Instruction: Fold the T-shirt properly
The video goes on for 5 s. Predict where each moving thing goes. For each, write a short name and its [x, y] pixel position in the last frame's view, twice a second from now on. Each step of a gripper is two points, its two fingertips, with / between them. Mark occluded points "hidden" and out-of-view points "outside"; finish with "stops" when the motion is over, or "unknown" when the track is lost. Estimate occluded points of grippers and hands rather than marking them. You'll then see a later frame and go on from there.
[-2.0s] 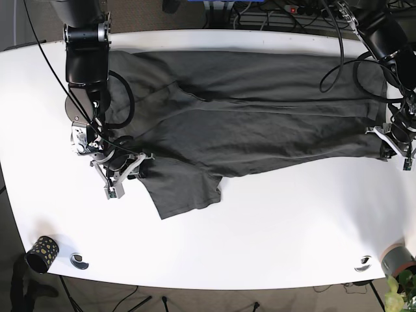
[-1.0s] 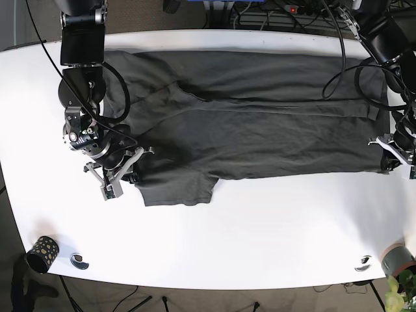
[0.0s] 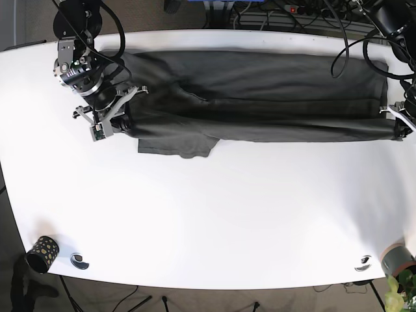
dark grey T-shirt: [240, 99] [238, 91] [240, 86] [240, 86] [240, 86] [240, 86] [239, 87] [240, 85] stops
robot's left gripper: [400, 138]/[399, 138] [399, 116]/[398, 116] [403, 106]/[385, 102] [399, 129]/[371, 120] [390, 111]/[363, 104] [388, 109]/[362, 102] [388, 109]/[362, 102] [388, 110]/[362, 102] [383, 112]/[357, 104] [385, 126]/[358, 117] [377, 105]/[350, 94]
robot's right gripper: [128, 129]/[127, 129] [125, 108]/[125, 108] [135, 98]/[111, 102] [137, 134]/[108, 136] [156, 138]/[129, 140] [170, 137]/[144, 140] [164, 139]/[163, 139] [154, 114]/[154, 114] [135, 100]/[122, 101] [149, 103]/[122, 106] [160, 82]/[134, 87]

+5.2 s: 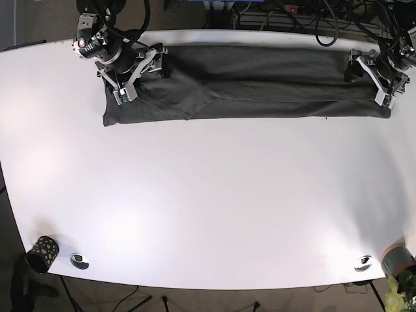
dark grey T-shirt: [241, 83] [237, 101] [233, 119] [232, 123] [231, 123] [224, 123] [209, 123] [203, 124] stops
robot's left gripper: [375, 92]/[349, 82] [365, 123]/[340, 114] [397, 129]/[371, 128] [385, 121]/[363, 125] [369, 128]/[356, 129] [355, 130]/[354, 130] [301, 130]/[299, 129] [268, 139]/[266, 137] [259, 147]/[240, 128] [251, 152]/[232, 128] [332, 151]/[307, 139]
robot's right gripper: [162, 79]/[135, 85] [153, 113]/[127, 118] [149, 120]/[123, 125] [149, 120]/[123, 125] [149, 120]/[123, 125] [149, 120]/[123, 125] [151, 121]/[125, 125] [152, 121]/[126, 125] [152, 121]/[126, 125] [152, 122]/[125, 126] [165, 138]/[138, 145]

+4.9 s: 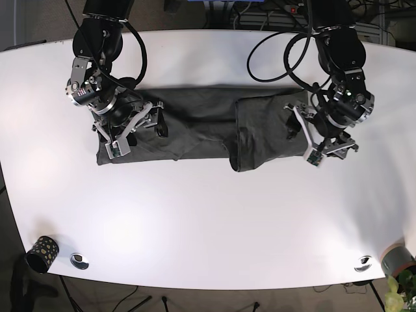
robot's left gripper: [317, 156]/[293, 141] [372, 145]/[348, 137] [376, 139]/[352, 131] [375, 138]/[351, 130] [369, 139]/[345, 130] [369, 139]/[345, 130] [366, 140]/[342, 130] [343, 152]/[320, 139] [302, 162]/[279, 146] [296, 140]/[275, 125] [306, 162]/[283, 143]
robot's right gripper: [161, 137]/[133, 143] [215, 120]/[191, 134] [248, 113]/[227, 128] [247, 121]/[224, 132] [265, 112]/[242, 124] [255, 117]/[254, 118] [247, 110]/[247, 110] [240, 102]/[223, 110] [224, 116]/[205, 126] [165, 138]/[148, 140] [106, 150]/[92, 146]

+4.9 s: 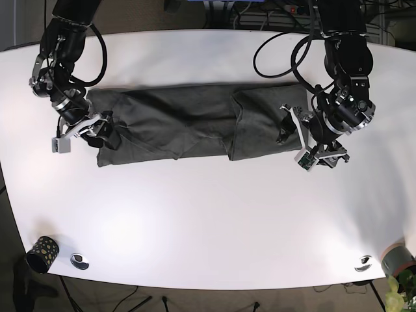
dark grey T-shirt: [200, 122] [200, 122] [201, 122] [208, 121] [206, 125] [210, 128] [207, 128] stops
robot's left gripper: [305, 163]/[282, 144] [322, 140]/[299, 127] [323, 132]/[300, 121] [311, 134]/[288, 121] [304, 124]/[289, 117] [274, 123]/[261, 113] [251, 121]/[237, 111] [248, 122]/[235, 111] [279, 144]/[263, 135] [334, 145]/[318, 137] [334, 144]/[319, 136]
robot's right gripper: [114, 149]/[99, 146] [93, 144]/[82, 137] [124, 139]/[112, 134] [131, 133]/[125, 131] [126, 141]/[123, 141] [178, 138]/[175, 139] [210, 143]/[207, 144] [223, 142]/[201, 149] [217, 129]/[195, 140] [205, 132]/[183, 140] [225, 115]/[203, 124]

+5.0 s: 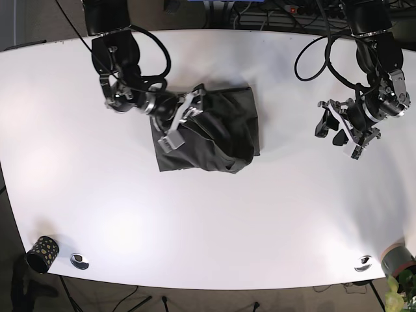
dark grey T-shirt: [206, 130] [211, 127] [209, 129] [208, 130] [210, 129] [219, 130] [231, 125] [275, 109] [301, 101] stops
robot's left gripper: [334, 144]/[319, 136] [332, 154]/[316, 146] [272, 146]/[259, 131] [231, 133]/[219, 119] [252, 127]/[240, 115] [265, 152]/[253, 137] [273, 151]/[260, 136] [275, 150]/[261, 135] [289, 150]/[274, 137] [294, 134]/[269, 118] [308, 122]/[281, 111]
robot's right gripper: [225, 115]/[203, 124] [260, 103]/[239, 118] [193, 141]/[177, 147] [168, 171]/[165, 171] [155, 160]/[150, 160] [151, 167]/[147, 168] [178, 151]/[174, 153] [228, 96]/[225, 99] [275, 85]/[271, 90] [224, 121]/[220, 124] [194, 138]/[189, 140]

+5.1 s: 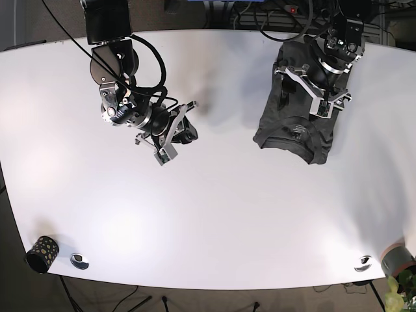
dark grey T-shirt: [303, 103] [306, 104] [357, 108] [401, 114] [412, 115] stops
robot's left gripper: [310, 120]/[283, 111] [312, 104]/[287, 97] [364, 104]/[341, 99] outside/[404, 113] outside/[406, 136] [379, 166]/[353, 158] [320, 149]/[292, 140] [317, 99]/[288, 91] [311, 49]/[282, 43] outside outside
robot's right gripper: [192, 138]/[187, 141] [191, 135]/[186, 137] [191, 135]/[187, 137] [193, 135]/[189, 137] [186, 135]/[181, 137] [164, 158]/[159, 161] [131, 152]/[127, 154] [126, 106]/[121, 108] [121, 56]/[116, 57] outside outside

